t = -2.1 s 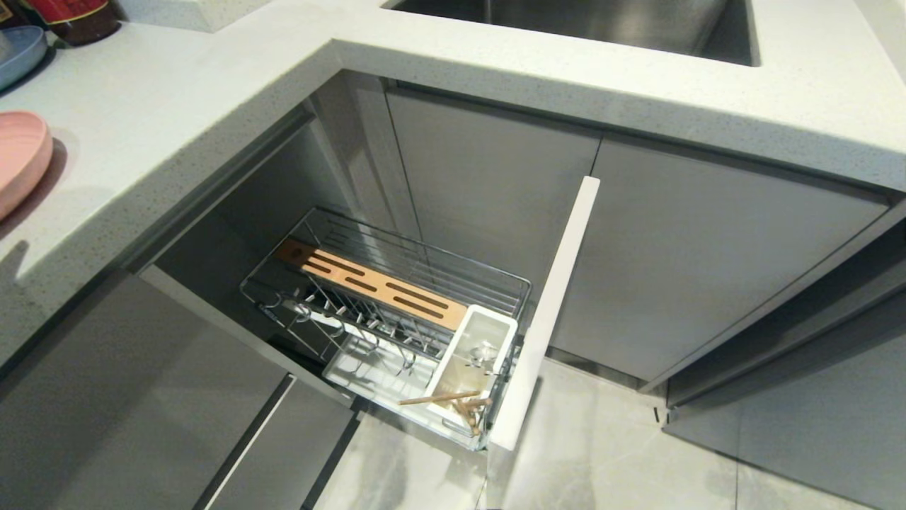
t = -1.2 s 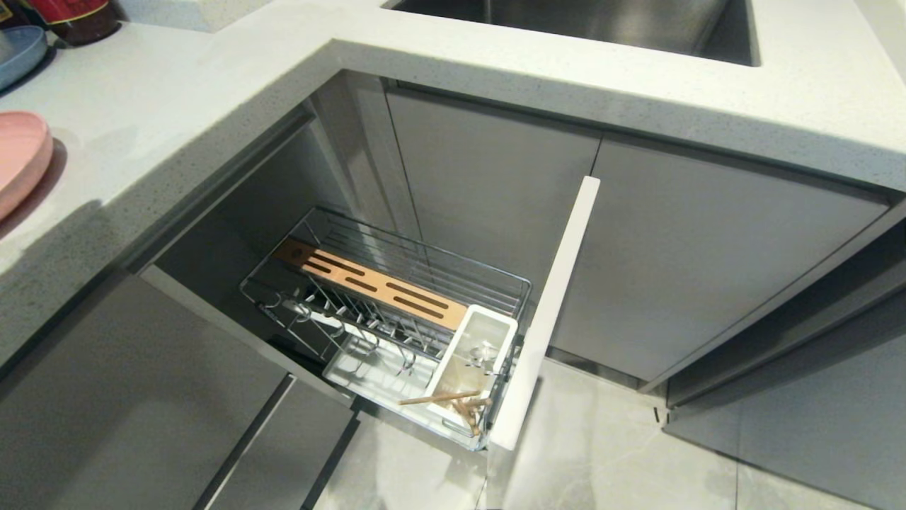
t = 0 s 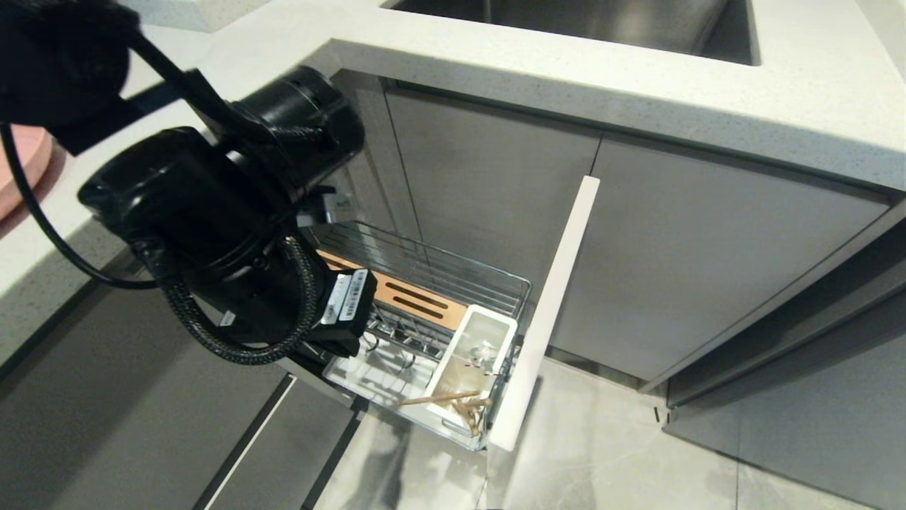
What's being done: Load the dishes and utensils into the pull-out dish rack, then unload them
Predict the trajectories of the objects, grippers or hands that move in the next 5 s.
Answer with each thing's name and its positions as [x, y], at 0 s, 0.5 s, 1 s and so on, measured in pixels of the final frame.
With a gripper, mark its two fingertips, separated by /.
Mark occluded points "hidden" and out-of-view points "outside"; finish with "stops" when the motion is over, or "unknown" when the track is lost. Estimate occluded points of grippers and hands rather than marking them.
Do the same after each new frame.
wooden chopstick: [440, 398] [440, 398] [440, 398] [440, 398] [440, 398] [437, 399] [433, 400] [420, 396] [369, 365] [309, 320] hidden
robot's left gripper: [350, 353]/[352, 353] [365, 389]/[417, 392] [363, 421]/[431, 426] [368, 433]/[440, 439] [377, 433]/[451, 439] [404, 431]/[429, 433] [418, 435]/[422, 436] [394, 441]/[399, 442] [339, 427]/[345, 428] [229, 369]/[234, 372] [45, 83]/[46, 75]

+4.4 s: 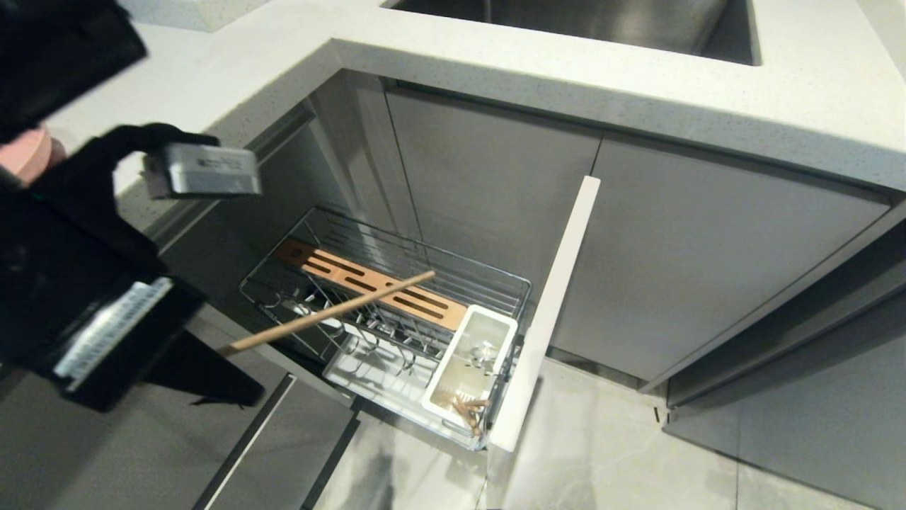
robot's left gripper: [251, 399]/[257, 402] [84, 138]/[86, 133] outside outside outside outside outside outside/[3, 221] outside/[29, 180] outside/[27, 130] outside

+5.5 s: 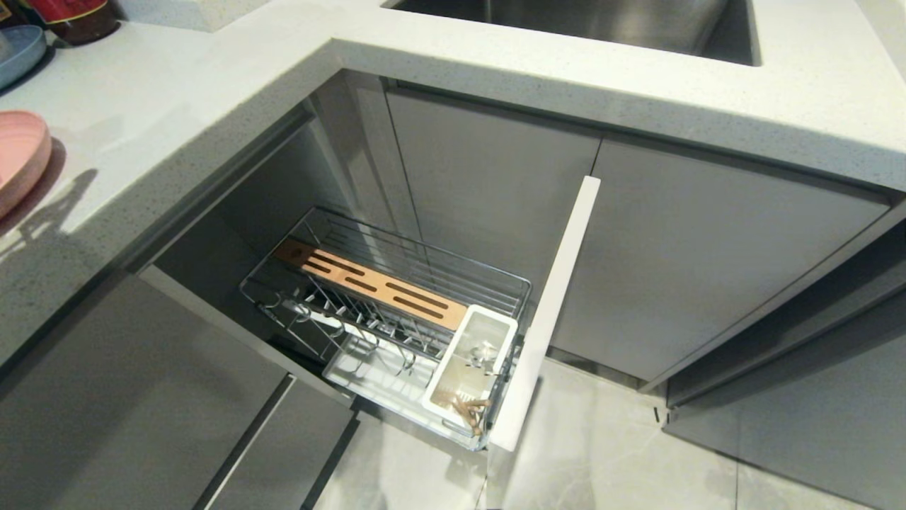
robot's left gripper: outside [259, 53]/[260, 51] [393, 194]/[395, 193] [424, 300]/[425, 300] [431, 326]/[432, 326] [445, 365]/[446, 364] [441, 367]/[476, 346] [440, 375]/[495, 339] [446, 388]/[508, 349] [451, 390]/[514, 350] [452, 389]/[516, 349]

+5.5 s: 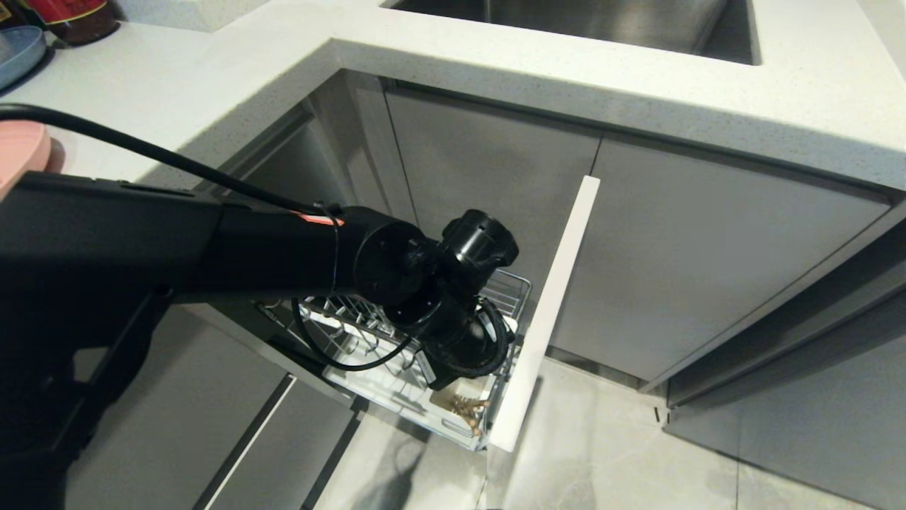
metal spoon: hidden hidden [469, 339] [459, 325] [444, 303] [413, 262] [318, 147] [171, 8] [25, 3] hidden hidden
robot's left gripper: [478, 373]/[494, 364] [486, 368]/[488, 367] [468, 347]/[470, 346] [460, 336]/[463, 335] [441, 332]/[443, 330] [399, 275]/[402, 273] [288, 151]/[290, 148] outside outside outside outside

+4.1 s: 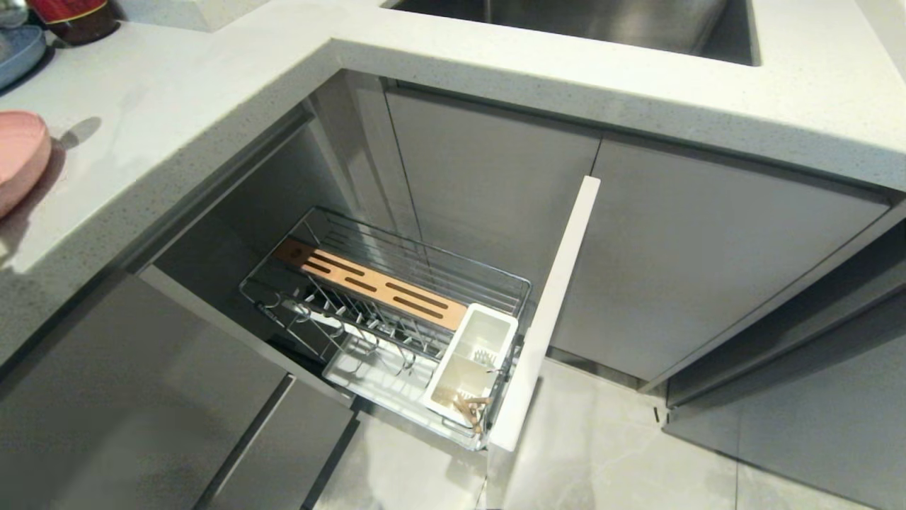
metal spoon: [3, 7] hidden hidden hidden hidden hidden hidden [5, 147] stops

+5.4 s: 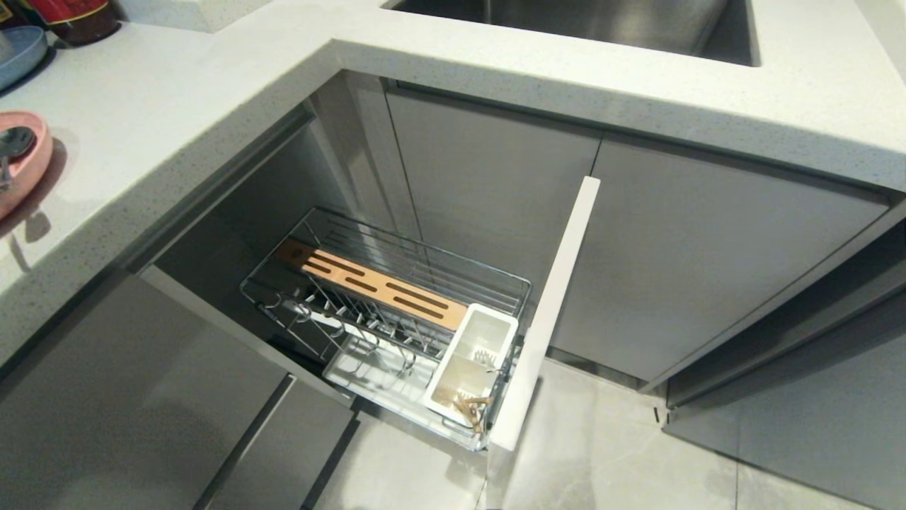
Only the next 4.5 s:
wooden chopstick: hidden hidden hidden hidden hidden hidden hidden [139, 222] [184, 238] [216, 252]
metal spoon: [6, 147] [6, 147] [6, 147] [6, 147] [16, 151] [56, 167] [95, 182] [137, 200] [179, 222] [211, 240]

